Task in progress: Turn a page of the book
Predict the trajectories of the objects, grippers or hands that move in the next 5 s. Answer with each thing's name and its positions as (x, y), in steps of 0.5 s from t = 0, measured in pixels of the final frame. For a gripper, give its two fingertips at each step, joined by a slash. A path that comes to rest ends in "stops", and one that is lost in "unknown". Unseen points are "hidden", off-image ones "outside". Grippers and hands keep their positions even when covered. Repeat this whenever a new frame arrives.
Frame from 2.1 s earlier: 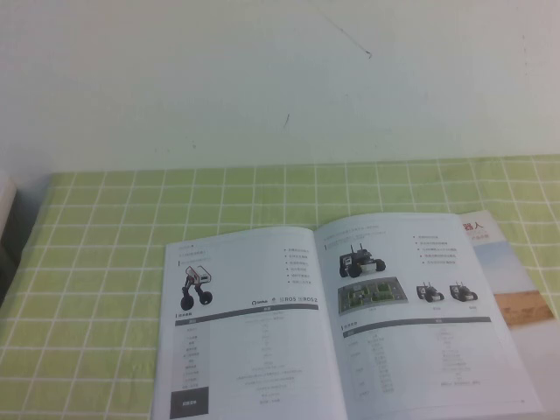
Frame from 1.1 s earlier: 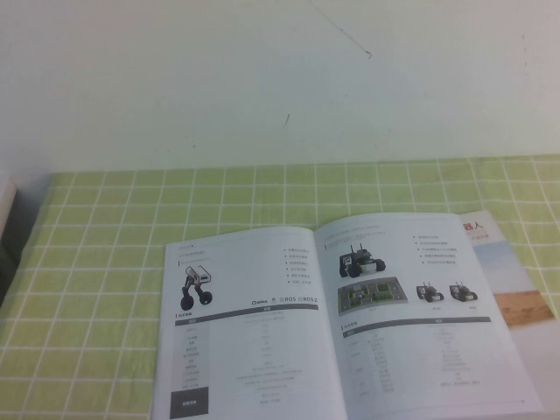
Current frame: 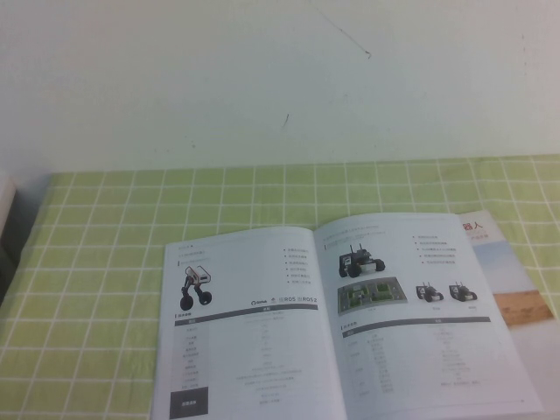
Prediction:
robot's left gripper: outside outside (76, 255)/(76, 255) (218, 260)/(218, 260) (335, 305)/(335, 305) (337, 331)/(337, 331) (319, 338)/(319, 338) (324, 341)/(324, 341) (325, 341)/(325, 341) (329, 339)/(329, 339) (329, 339)/(329, 339)
robot's right gripper: outside outside outside outside outside (542, 282)/outside (534, 268)/(556, 246) (519, 276)/(529, 267) outside (506, 321)/(535, 311) (480, 317)/(511, 310)

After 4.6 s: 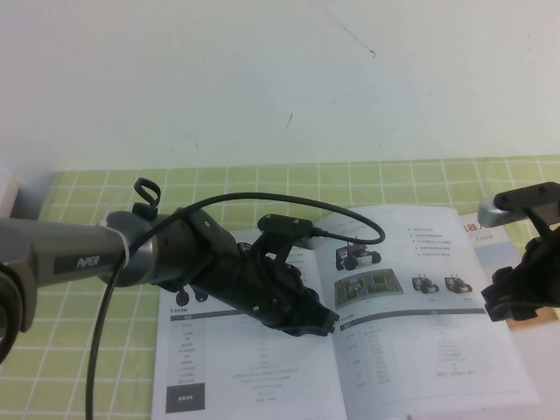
robot's left gripper: (329, 339)/(329, 339) (329, 339)/(329, 339) (329, 339)/(329, 339) (329, 339)/(329, 339) (329, 339)/(329, 339) (329, 339)/(329, 339) (331, 335)/(331, 335) (351, 306)/(351, 306) (340, 328)/(340, 328) stops
robot's right gripper: (494, 312)/(526, 303) (477, 317)/(506, 310) (469, 325)/(497, 319) (454, 319)/(481, 314) (469, 328)/(485, 322) (465, 330)/(496, 321) (471, 327)/(497, 318) (471, 326)/(498, 317) (467, 324)/(501, 314) (466, 312)/(500, 300) (465, 317)/(499, 306)

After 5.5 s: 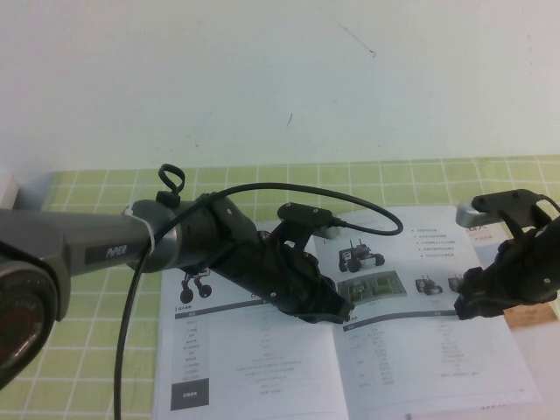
open book: (339, 315) (339, 314) (332, 315) (326, 315) (326, 314) (335, 314) (339, 313) (323, 309) (322, 306) (337, 305) (335, 304)
robot's left gripper: (340, 327)/(340, 327) (340, 327)/(340, 327) (339, 323)/(339, 323) (324, 303)/(324, 304) (306, 332)/(306, 332) (319, 333)/(319, 333) (320, 333)/(320, 333) (320, 333)/(320, 333) (320, 333)/(320, 333) (320, 331)/(320, 331) (303, 281)/(303, 281)
robot's right gripper: (459, 312)/(493, 304) (453, 307)/(469, 304) (455, 295)/(469, 289) (474, 304)/(489, 298) (493, 303)/(511, 297) (466, 311)/(497, 305) (462, 314)/(493, 309) (438, 313)/(454, 310) (413, 307)/(427, 305) (379, 276)/(390, 275) (371, 270)/(380, 270)

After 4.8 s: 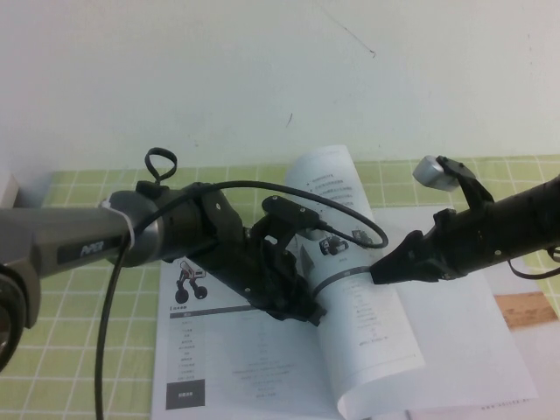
robot's left gripper: (315, 312)/(315, 312) (300, 242)/(300, 242) (298, 197)/(298, 197) (293, 164)/(293, 164) (288, 148)/(288, 148) (293, 193)/(293, 193) (248, 207)/(248, 207) (130, 179)/(130, 179) (45, 244)/(45, 244) (27, 375)/(27, 375) outside
robot's right gripper: (375, 274)/(386, 273) (361, 268)/(370, 268) (283, 278)/(289, 275) (326, 221)/(328, 220) (299, 246)/(301, 243) (298, 249)/(302, 241) (334, 220)/(337, 218) (486, 112)/(487, 112) outside outside outside

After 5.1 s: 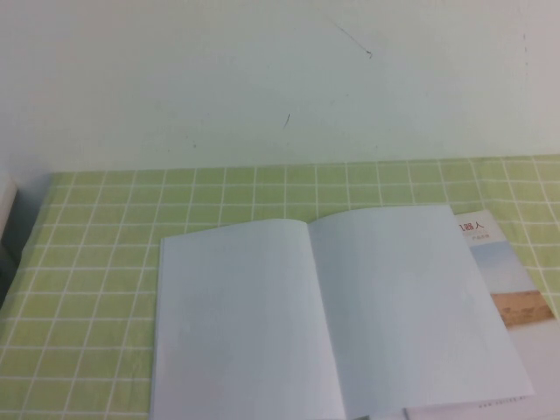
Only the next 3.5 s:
robot's left gripper: outside outside outside outside outside outside (18, 403)/(19, 403) outside

